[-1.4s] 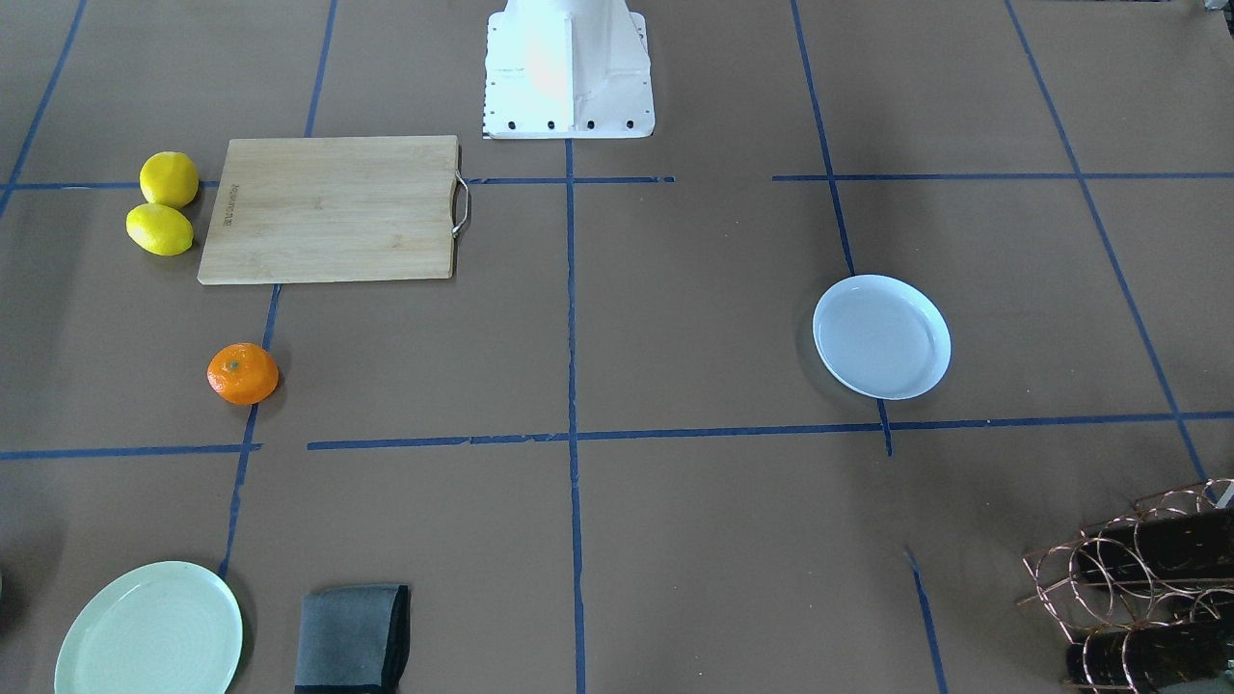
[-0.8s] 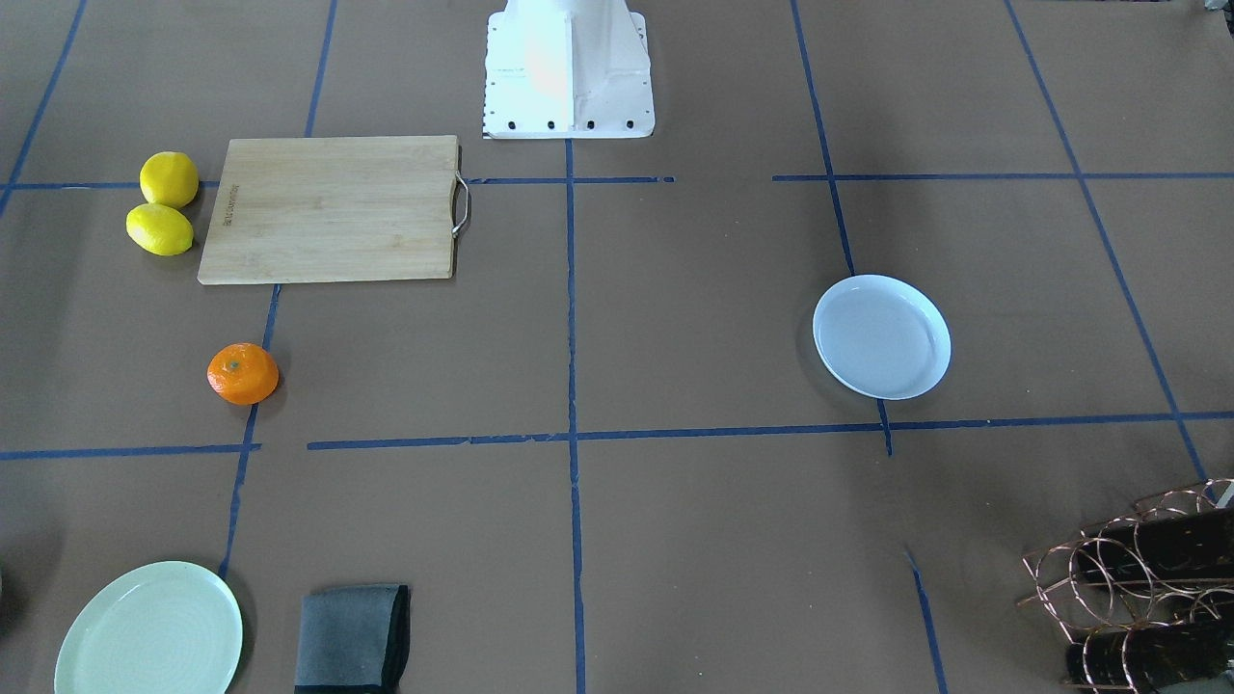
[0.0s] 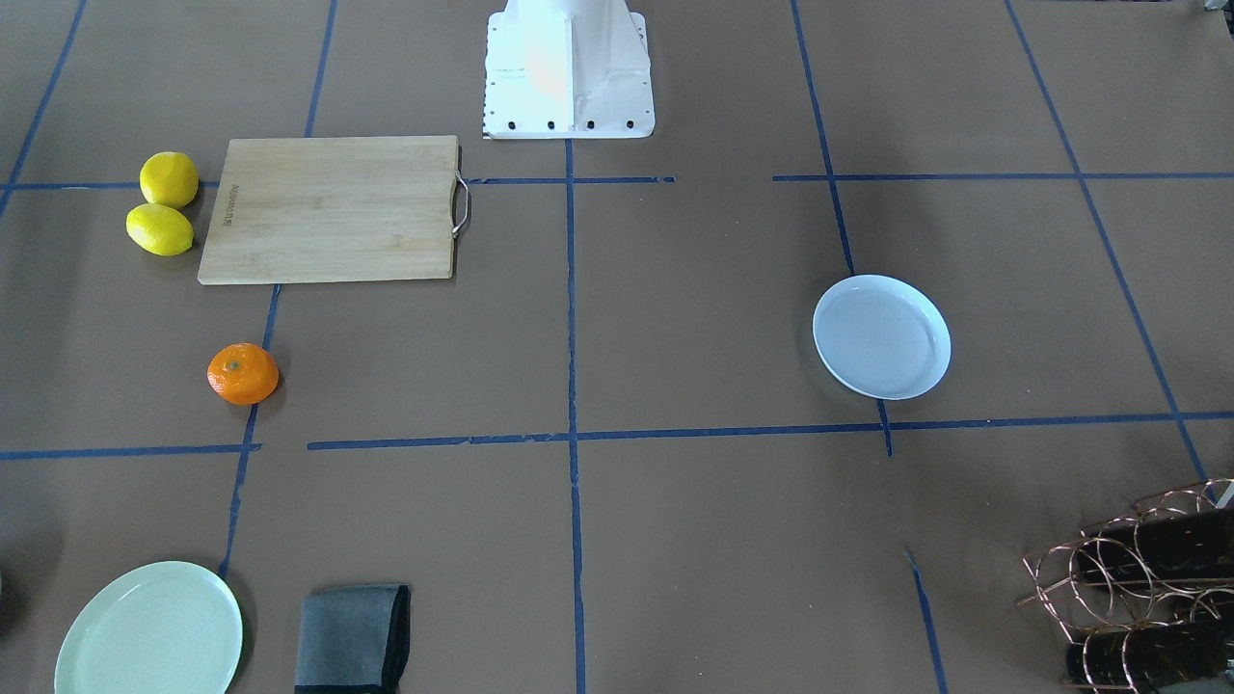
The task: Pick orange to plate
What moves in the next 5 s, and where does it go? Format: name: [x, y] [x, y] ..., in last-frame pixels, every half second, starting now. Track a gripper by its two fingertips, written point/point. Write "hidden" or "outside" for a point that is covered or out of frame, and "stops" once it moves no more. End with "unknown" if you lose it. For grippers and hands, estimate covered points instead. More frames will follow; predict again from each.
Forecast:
pale blue plate: [881, 337] [881, 337] [881, 337] [881, 337] [881, 337] [879, 337] [865, 339] [802, 348] [670, 370] [635, 367] [600, 364]
robot's left gripper: outside outside [1184, 295]/[1109, 268] [1042, 308]/[991, 304] [983, 329]/[947, 330] [963, 340]/[934, 341] [943, 340]/[942, 340] [883, 352]/[881, 352] [725, 365]/[724, 365] [646, 355]/[644, 355] [654, 354]/[642, 354]

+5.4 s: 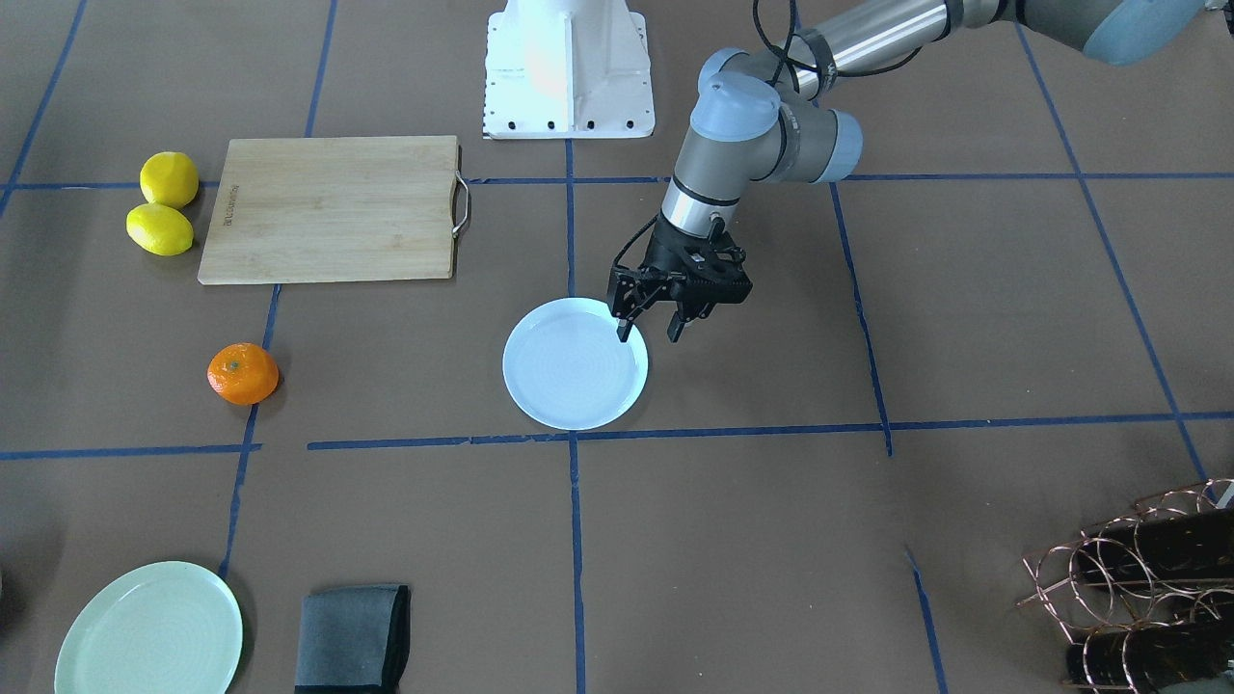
orange: [243, 374] [243, 374] [243, 374] [243, 374] [243, 374] [243, 374] [243, 374] [243, 374] [243, 374] [243, 374] [314, 371]
robot's left gripper: [689, 335]/[637, 333] [890, 318]/[806, 305] [1196, 314]/[1102, 290] outside outside outside stops
robot's right gripper: outside outside outside outside outside [99, 335]/[11, 357] [247, 359]/[168, 376] [270, 367]/[193, 382] [277, 368]/[202, 382] [285, 368]/[211, 382] [319, 376]/[261, 389]

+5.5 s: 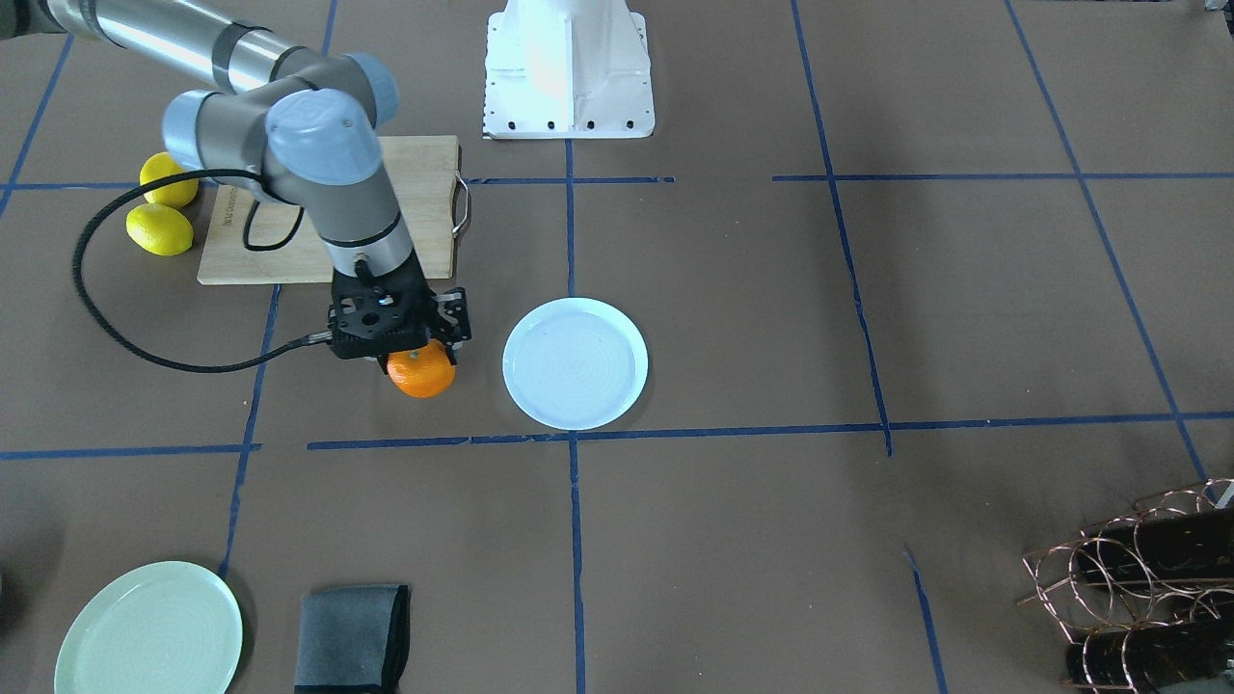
orange: [420, 366] [501, 363] [577, 360] stops
robot's right gripper: [456, 365]/[397, 373] [587, 375]/[530, 376] [605, 363]/[552, 363] [613, 361]/[543, 362] [504, 390]/[423, 400] [163, 401]/[54, 437] outside outside outside outside outside

